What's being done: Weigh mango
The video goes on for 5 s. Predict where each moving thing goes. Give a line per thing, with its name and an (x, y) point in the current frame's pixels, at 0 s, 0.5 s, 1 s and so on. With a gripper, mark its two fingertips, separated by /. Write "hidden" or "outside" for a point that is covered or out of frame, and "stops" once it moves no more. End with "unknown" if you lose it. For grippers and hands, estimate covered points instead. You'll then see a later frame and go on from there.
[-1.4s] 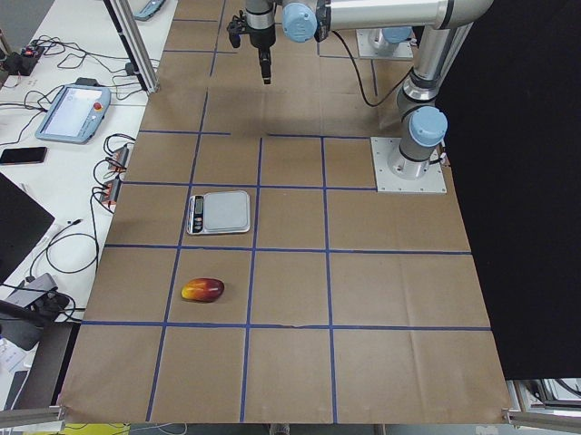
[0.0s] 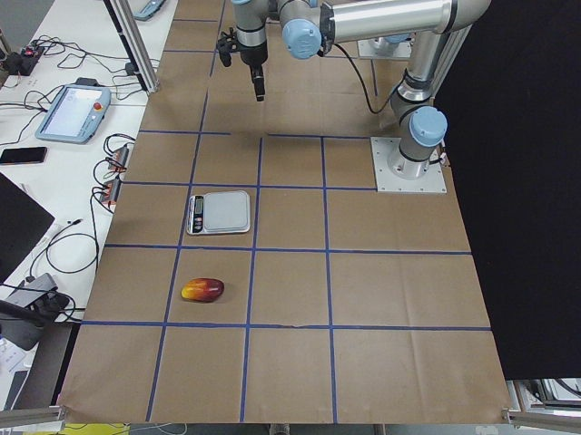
red-yellow mango: (202, 290) (202, 290) (202, 290) (202, 290) (202, 290) (202, 290) (201, 289) (199, 279) (205, 219) (214, 206) (217, 200)
black robot gripper: (261, 101)/(260, 92) (234, 164)/(233, 153) (208, 225)/(208, 211) (201, 261)/(203, 242) (194, 296)/(197, 273) (190, 309)/(195, 285) (190, 307)/(194, 285) (191, 295)/(193, 275) (201, 234)/(199, 217) (211, 219)/(207, 202) (218, 197)/(214, 181)

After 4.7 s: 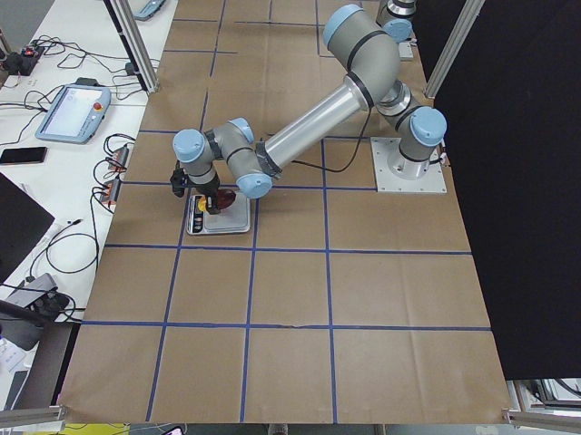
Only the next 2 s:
black robot gripper: (214, 214)/(210, 197) (220, 186)/(216, 171) (225, 158)/(222, 146) (247, 124)/(245, 114) (273, 88)/(271, 80)

